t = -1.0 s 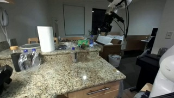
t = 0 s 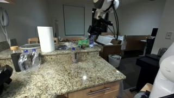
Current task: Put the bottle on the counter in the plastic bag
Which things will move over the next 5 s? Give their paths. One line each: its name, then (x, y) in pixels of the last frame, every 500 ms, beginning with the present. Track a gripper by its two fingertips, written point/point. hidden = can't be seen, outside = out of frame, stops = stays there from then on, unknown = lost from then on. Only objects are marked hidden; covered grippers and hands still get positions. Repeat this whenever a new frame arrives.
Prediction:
clear water bottle with blue cap: (74, 55) (74, 55) (74, 55) (74, 55) (74, 55) (74, 55) (74, 55) (74, 55) (74, 55) (84, 53) (101, 53)
gripper: (96, 39)/(90, 38) (89, 44)/(82, 45) (82, 47)/(75, 48) (79, 45)/(72, 46) (77, 43)/(70, 44) (76, 46)/(70, 48) (76, 48)/(70, 50) (74, 49)/(72, 49) (75, 49)/(73, 49) (85, 47)/(82, 47) (104, 47)/(101, 47)

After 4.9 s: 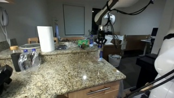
clear water bottle with blue cap: (100, 53) (108, 49) (112, 50) (114, 53) (112, 59) (110, 62) (110, 63) (109, 64) (108, 65) hidden hidden
gripper: (101, 48)/(98, 47) (111, 43)/(109, 43) (112, 43)/(110, 42) (118, 47)/(115, 47) (115, 54)/(112, 53) (112, 58)/(109, 57) (112, 59)/(109, 59) (111, 58)/(109, 58) (109, 58)/(107, 58) (109, 58)/(105, 57) (110, 54)/(104, 53)

